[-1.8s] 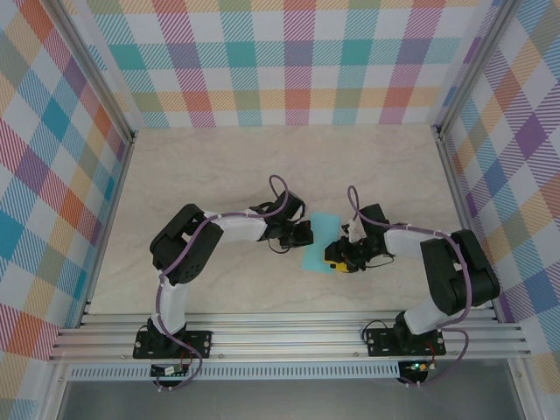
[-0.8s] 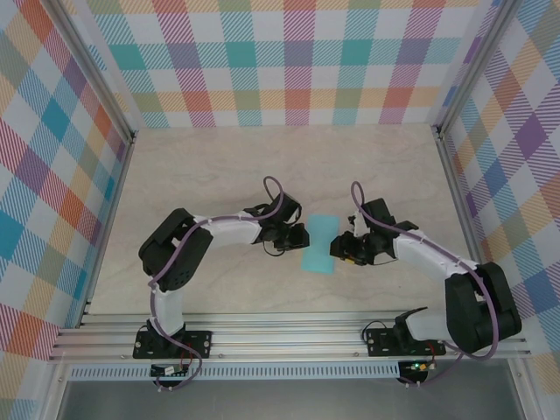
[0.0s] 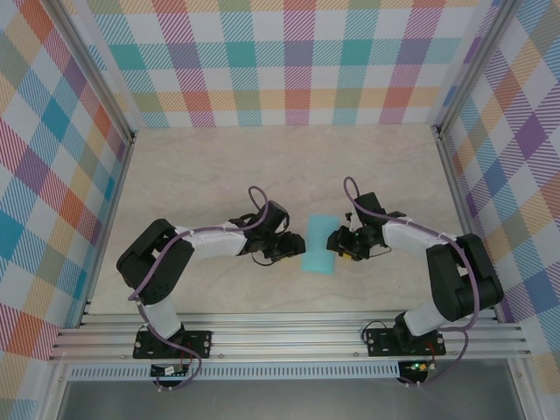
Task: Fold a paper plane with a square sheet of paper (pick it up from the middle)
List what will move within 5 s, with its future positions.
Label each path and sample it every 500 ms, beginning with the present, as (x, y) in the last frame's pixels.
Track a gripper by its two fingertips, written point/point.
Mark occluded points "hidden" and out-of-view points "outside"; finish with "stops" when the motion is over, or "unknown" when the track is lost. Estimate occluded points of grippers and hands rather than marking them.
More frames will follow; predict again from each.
robot's left gripper: (292, 255)/(303, 252) (293, 258)/(304, 255) (294, 259)/(306, 255) (294, 259)/(306, 256) (296, 259)/(306, 256) (296, 259)/(306, 256) (296, 259)/(306, 256) (302, 261)/(312, 258) stops

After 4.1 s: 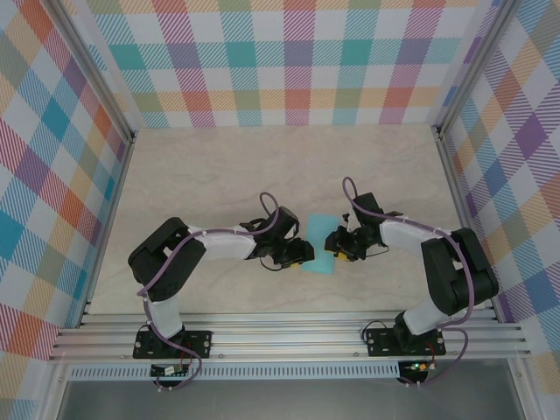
robot's left gripper: (302, 262)/(313, 259) (301, 262)/(312, 259) (301, 262)/(313, 259) (301, 262)/(313, 259) (301, 262)/(313, 259) (304, 262)/(313, 259) (310, 255)/(318, 253) (310, 246)/(318, 243) (313, 243)/(320, 239) stops
robot's right gripper: (325, 250)/(334, 254) (326, 252)/(335, 256) (327, 253)/(335, 257) (324, 248)/(333, 252) (325, 252)/(334, 256) (325, 252)/(334, 256) (328, 246)/(339, 251) (327, 256)/(343, 260) (311, 266)/(329, 260) (303, 269)/(320, 258) (308, 262)/(318, 256)

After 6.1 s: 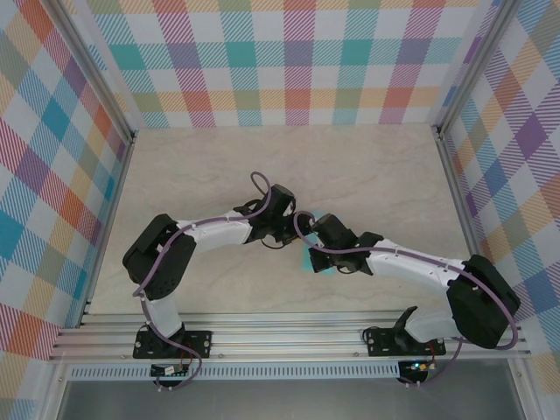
robot's left gripper: (302, 235)/(313, 230) (293, 241)/(303, 236) (297, 244)/(306, 241) (300, 246)/(309, 243) (303, 248)/(311, 246) (303, 248)/(312, 245) (305, 247)/(313, 245) (306, 248)/(315, 245) (311, 244)/(317, 242) (318, 238)/(322, 236) (317, 241)/(322, 238)
robot's right gripper: (315, 255)/(315, 255) (322, 253)/(322, 253) (324, 249)/(324, 249) (325, 250)/(326, 250) (326, 247)/(327, 247) (329, 249)/(331, 249) stops

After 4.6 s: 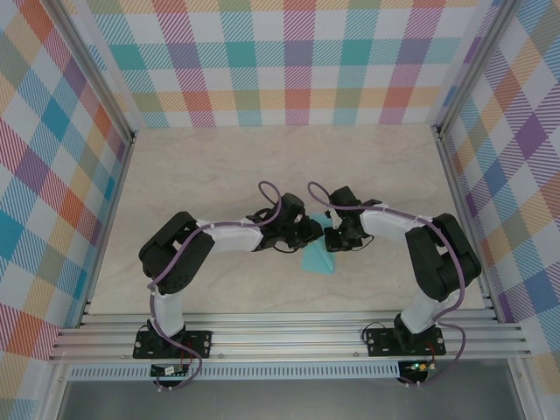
robot's right gripper: (331, 248)/(333, 248) (330, 248)/(333, 247) (329, 247)/(333, 247) (329, 240)/(337, 240) (322, 257)/(324, 258) (325, 263)/(328, 264) (329, 264)/(332, 264) (328, 265)/(331, 266) (326, 266)/(329, 267) (327, 266)/(331, 267) (332, 265)/(335, 267)

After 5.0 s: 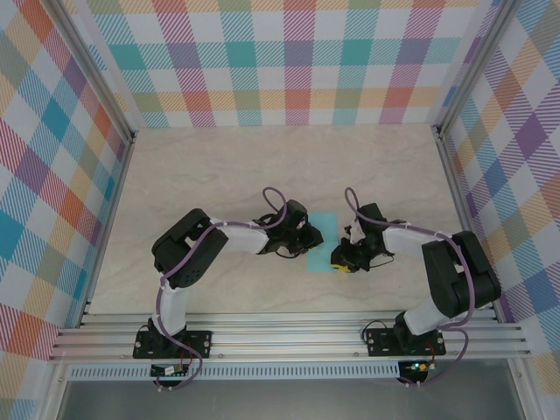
robot's left gripper: (318, 244)/(322, 242) (319, 244)/(322, 242) (319, 244)/(322, 242) (318, 244)/(324, 241) (328, 248)/(335, 246) (331, 253)/(337, 250) (326, 252)/(332, 249) (318, 243)/(324, 240) (311, 238)/(317, 235) (301, 227)/(308, 224) (321, 233)/(327, 230)

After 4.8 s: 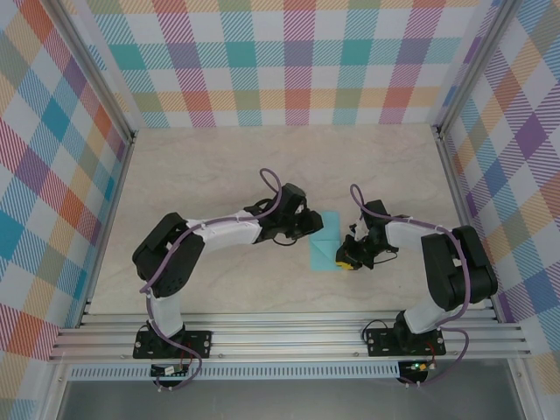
robot's left gripper: (315, 228)/(321, 225) (322, 241)/(328, 239) stops
robot's right gripper: (336, 263)/(338, 264) (337, 264)/(339, 265) (337, 264)/(339, 265) (331, 252)/(334, 254) (327, 256)/(330, 258) (331, 261)/(335, 263) (340, 269)/(343, 271) (340, 257)/(348, 262) (337, 253)/(346, 259) stops

